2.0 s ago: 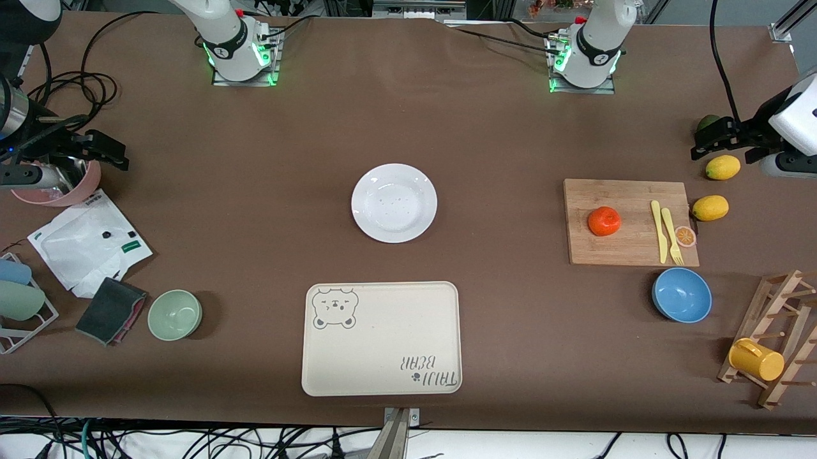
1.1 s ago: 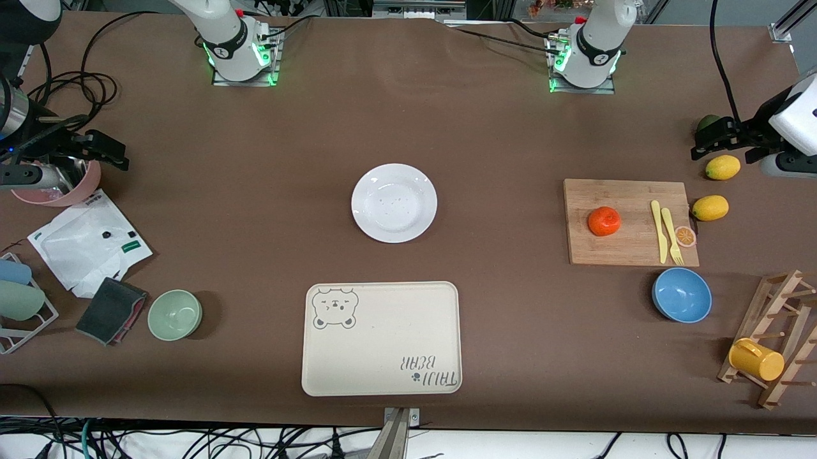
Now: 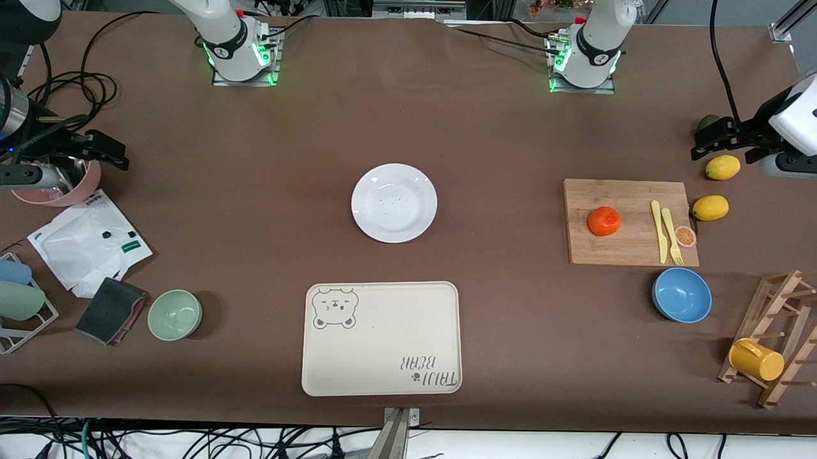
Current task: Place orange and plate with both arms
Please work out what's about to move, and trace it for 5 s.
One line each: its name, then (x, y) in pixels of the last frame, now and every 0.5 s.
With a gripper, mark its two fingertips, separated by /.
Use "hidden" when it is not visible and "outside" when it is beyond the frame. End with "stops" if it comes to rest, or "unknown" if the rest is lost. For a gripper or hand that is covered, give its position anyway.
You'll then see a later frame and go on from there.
orange: (604, 222) (604, 222) (604, 222) (604, 222) (604, 222) (604, 222) (603, 222) (556, 215) (509, 209) (484, 205) hidden
robot's left gripper: (695, 155)/(745, 158) (695, 155)/(745, 158) (689, 155)/(738, 159) (664, 189)/(708, 192) (629, 213)/(668, 216) (600, 214)/(634, 218) (592, 223)/(623, 226) (595, 223)/(623, 226) (534, 216)/(563, 212) (422, 204)/(450, 192) (386, 205)/(410, 192)

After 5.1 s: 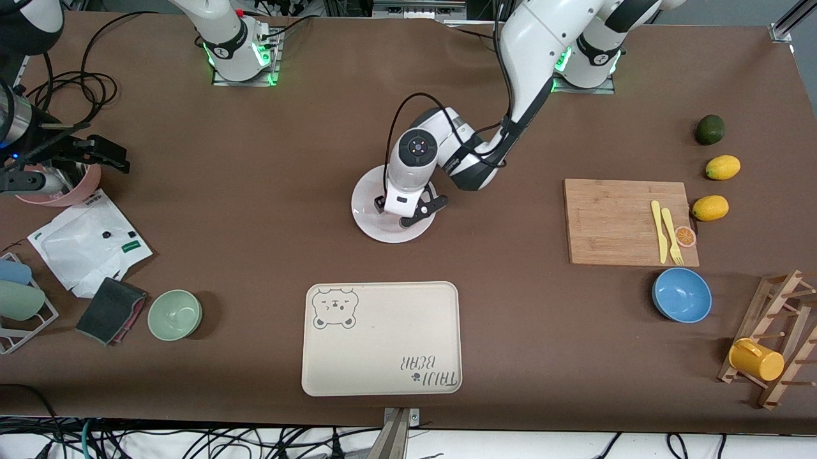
orange: hidden hidden (397, 201) (397, 201) (397, 201) (397, 201) (400, 205) (407, 214) (408, 229) (399, 260) (392, 305)
white plate: (394, 203) (394, 203) (394, 203) (394, 203) (394, 203) (394, 203) (396, 204) (400, 206) (398, 218) (391, 248) (384, 290)
robot's left gripper: (386, 207)/(409, 194) (388, 217)/(415, 200) (438, 214)/(472, 198) (513, 242)/(552, 233) (571, 248)/(614, 242) (574, 248)/(617, 242) (574, 248)/(616, 242) (573, 248)/(616, 242) (573, 248)/(616, 241) (573, 248)/(616, 241) (582, 249)/(625, 242)
robot's right gripper: (76, 169)/(126, 169) (172, 199)/(208, 193) (268, 221)/(293, 217) (311, 208)/(329, 202) (326, 200)/(342, 193) (349, 206)/(365, 199) (360, 210)/(367, 207) (366, 212)/(367, 212) (363, 222)/(364, 221) (352, 247)/(353, 247) (343, 289)/(344, 289)

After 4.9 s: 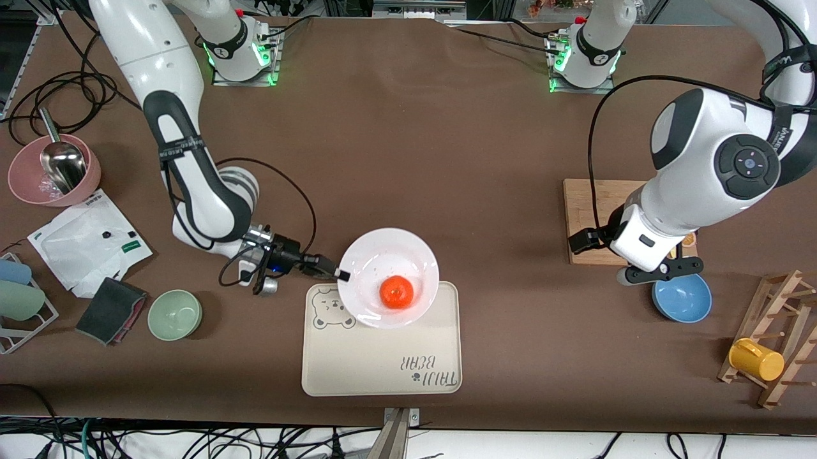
orange: (396, 292) (382, 336) (375, 353) (377, 354) (378, 352) (380, 352) (373, 352) stops
white plate: (388, 278) (375, 320) (368, 337) (370, 339) (371, 338) (372, 338) (366, 338) stops
robot's left gripper: (575, 248)/(618, 242) (596, 236)/(641, 229) (645, 209)/(693, 209) (658, 186)/(706, 189) stops
robot's right gripper: (348, 276)/(349, 276) (337, 317)/(337, 317) (329, 335)/(329, 335) (334, 334)/(335, 334) (335, 333)/(335, 333) (334, 332)/(336, 332) (327, 334)/(337, 332) (321, 334)/(334, 331) (320, 334)/(333, 330) (323, 335)/(338, 329) (317, 332)/(338, 320)

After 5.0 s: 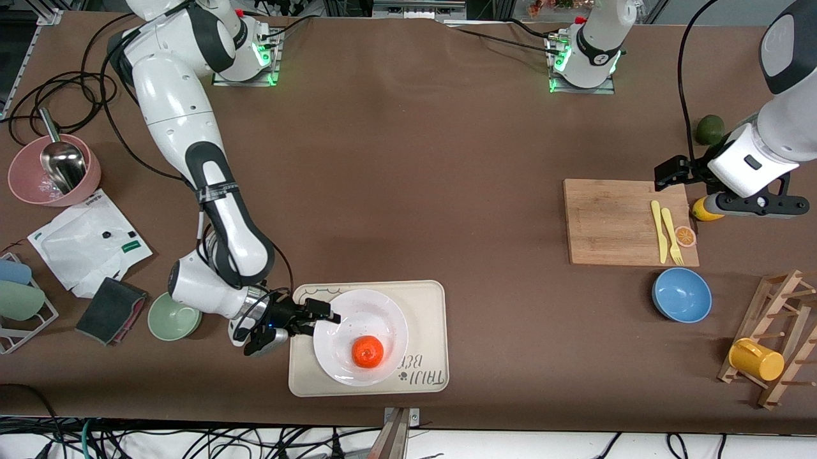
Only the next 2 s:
robot's right gripper: (317, 332)/(338, 320) (308, 324)/(334, 306) (255, 292)/(288, 275) (197, 245)/(240, 240) (166, 233)/(210, 232)

